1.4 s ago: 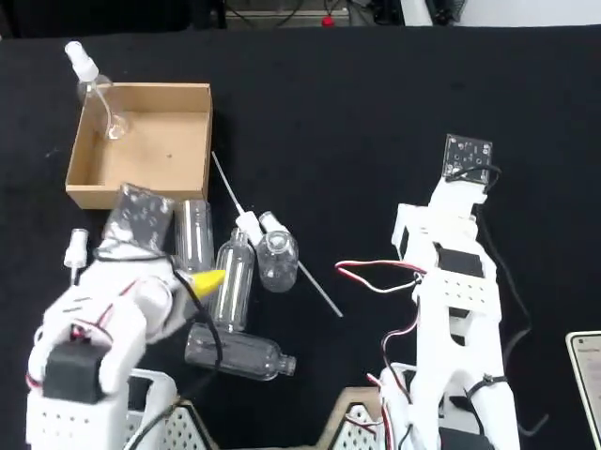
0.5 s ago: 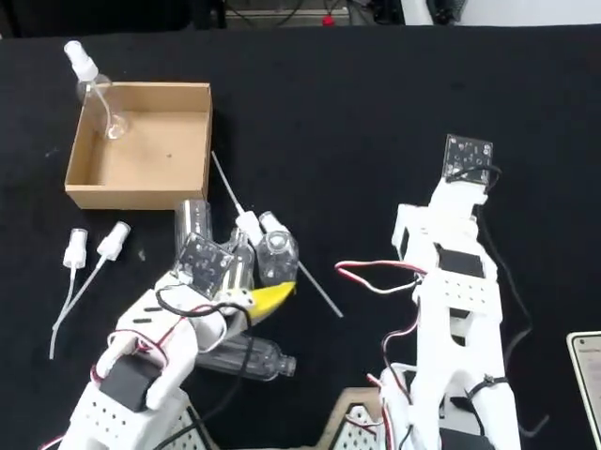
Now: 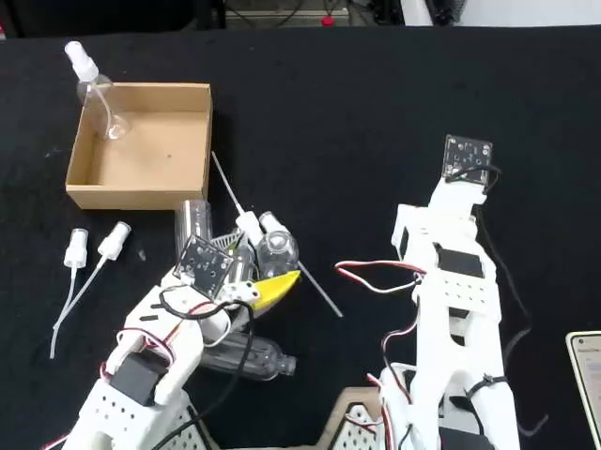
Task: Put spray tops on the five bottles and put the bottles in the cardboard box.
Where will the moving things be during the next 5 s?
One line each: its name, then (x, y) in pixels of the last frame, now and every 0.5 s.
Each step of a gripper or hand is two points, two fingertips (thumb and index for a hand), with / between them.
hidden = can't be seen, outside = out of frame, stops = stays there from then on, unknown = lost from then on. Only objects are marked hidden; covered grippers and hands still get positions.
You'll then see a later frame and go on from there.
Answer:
left gripper: (243, 233)/(300, 272) (249, 236)/(306, 277) (256, 239)/(311, 282) (257, 239)/(312, 281) (253, 233)/(307, 270) (252, 231)/(305, 266) (255, 232)/(307, 265) (257, 233)/(308, 264) (260, 230)/(308, 259) (264, 231)/(311, 258) (268, 233)/(312, 259)

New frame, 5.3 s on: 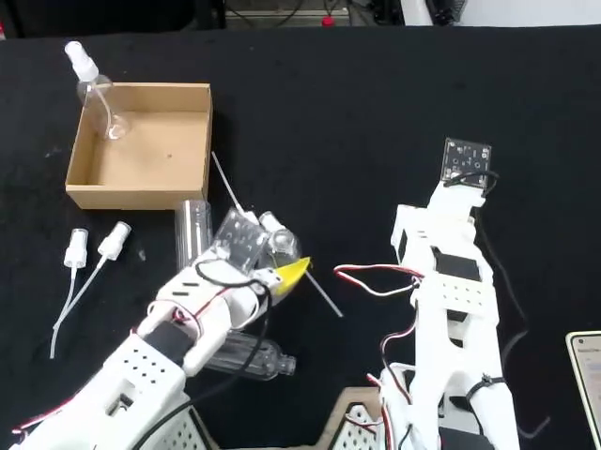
clear plastic bottle: (281, 260) (207, 240) (133, 220) (125, 235) (130, 249) (130, 249) (130, 249) (130, 249) (174, 249) (230, 249) (275, 248)
white spray top with tube: (295, 257) (295, 257) (295, 257) (295, 257) (295, 257) hidden hidden (389, 223) (372, 191) (350, 150) (329, 118)
left gripper: (268, 233)/(311, 258) (187, 216)/(236, 230) (107, 199)/(161, 202) (99, 211)/(151, 213) (105, 223)/(154, 225) (105, 223)/(154, 225) (105, 223)/(154, 225) (105, 223)/(154, 225) (153, 223)/(200, 233) (212, 223)/(258, 242) (259, 223)/(304, 249)
right gripper: (428, 256)/(443, 258) (419, 256)/(436, 257) (409, 256)/(430, 256) (345, 252)/(371, 245) (287, 247)/(315, 234) (285, 235)/(310, 223) (327, 213)/(349, 206) (369, 192)/(388, 189) (361, 153)/(387, 151) (340, 110)/(375, 108) (319, 74)/(361, 73)

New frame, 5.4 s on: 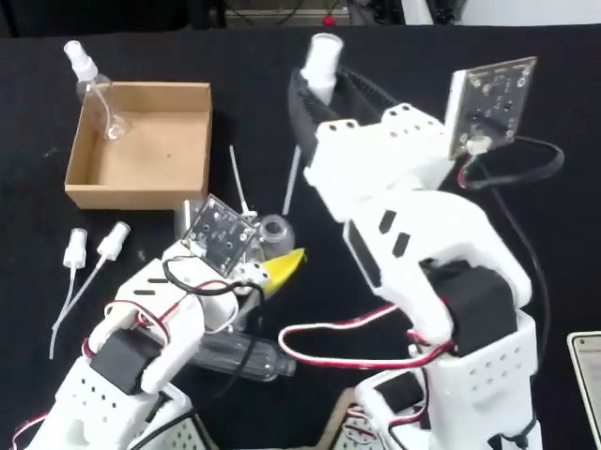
white spray top with tube: (310, 115) (294, 131) (283, 166) (279, 196) (280, 215) (279, 224) (280, 225) stops
right gripper: (297, 72)/(338, 68) (280, 90)/(317, 85) (267, 139)/(303, 128) (260, 180)/(295, 164) (261, 203)/(294, 185) (260, 213)/(292, 194) (262, 215)/(297, 195) (264, 218)/(301, 195) (271, 206)/(301, 188) (280, 191)/(299, 179) (288, 175)/(298, 171)

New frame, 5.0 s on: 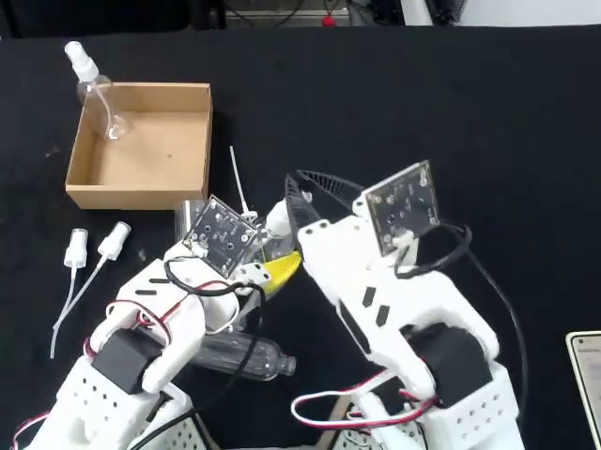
clear plastic bottle: (275, 248) (275, 248) (275, 248) (185, 187) (157, 119) (163, 97) (174, 95) (182, 96) (185, 98) (187, 100) (189, 102)
white spray top with tube: (284, 225) (283, 224) (283, 224) (176, 157) (144, 87) (152, 67) (165, 66) (174, 69) (177, 72) (179, 74) (181, 76)
left gripper: (259, 223)/(304, 249) (259, 223)/(304, 249) (259, 223)/(304, 249) (157, 163)/(215, 165) (126, 94)/(185, 92) (136, 73)/(188, 71) (150, 71)/(197, 69) (159, 72)/(202, 71) (162, 73)/(205, 72) (162, 73)/(208, 72) (162, 73)/(211, 72)
right gripper: (288, 175)/(298, 171) (269, 205)/(278, 200) (324, 178)/(333, 173) (357, 197)/(365, 194) (351, 214)/(359, 211) stops
human hand: outside outside outside outside outside outside outside (106, 402)/(142, 402) (121, 392)/(150, 401) stops

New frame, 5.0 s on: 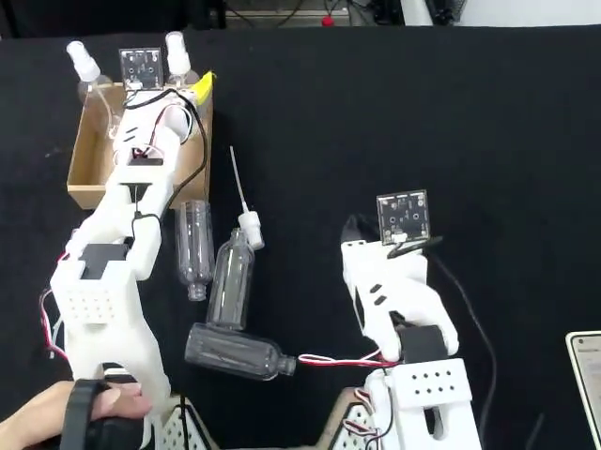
left gripper: (162, 73)/(211, 72) (155, 75)/(206, 73) (148, 78)/(201, 75) (141, 80)/(196, 76) (109, 129)/(168, 140) (168, 214)/(222, 231) (210, 271)/(264, 293) (211, 259)/(267, 275) (212, 266)/(265, 281) (215, 266)/(266, 280) (217, 268)/(265, 283)

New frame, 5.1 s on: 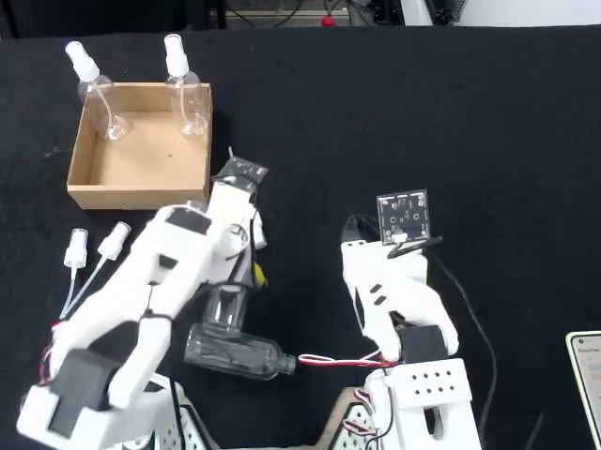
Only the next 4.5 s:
clear plastic bottle: (230, 282) (230, 282) (229, 282) (224, 283) (218, 269) (156, 281) (71, 311) hidden hidden hidden
left gripper: (217, 268)/(265, 284) (221, 262)/(269, 278) (221, 260)/(268, 275) (220, 261)/(266, 278) (219, 240)/(263, 256) (153, 248)/(197, 257) (63, 274)/(107, 274) (38, 287)/(82, 283) (29, 297)/(72, 290) (21, 307)/(63, 297)

